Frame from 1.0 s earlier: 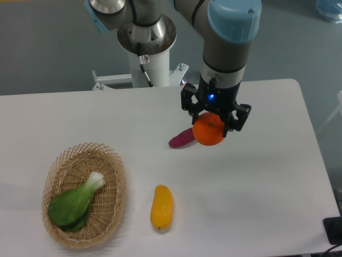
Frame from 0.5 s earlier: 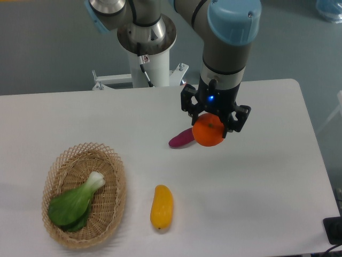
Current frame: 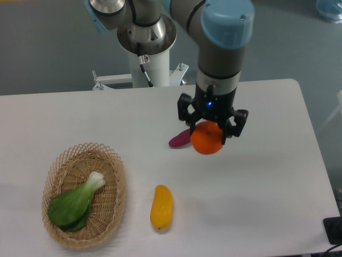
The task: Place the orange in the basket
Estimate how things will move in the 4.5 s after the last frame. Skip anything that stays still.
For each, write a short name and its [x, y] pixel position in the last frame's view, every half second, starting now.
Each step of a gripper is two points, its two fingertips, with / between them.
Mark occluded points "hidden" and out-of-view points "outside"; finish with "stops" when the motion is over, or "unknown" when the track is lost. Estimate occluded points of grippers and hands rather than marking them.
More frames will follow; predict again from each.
orange: [207, 138] [156, 157] [98, 176] [94, 200] [92, 220] [95, 222] stops
gripper: [221, 140]/[196, 132] [167, 155]/[141, 152] [109, 169]/[83, 171] [105, 193]/[81, 197] [103, 216]/[79, 220] [106, 215]/[77, 220] [102, 214]/[67, 217] [122, 205]/[84, 205] [187, 176]/[150, 171] [224, 159]/[188, 150]

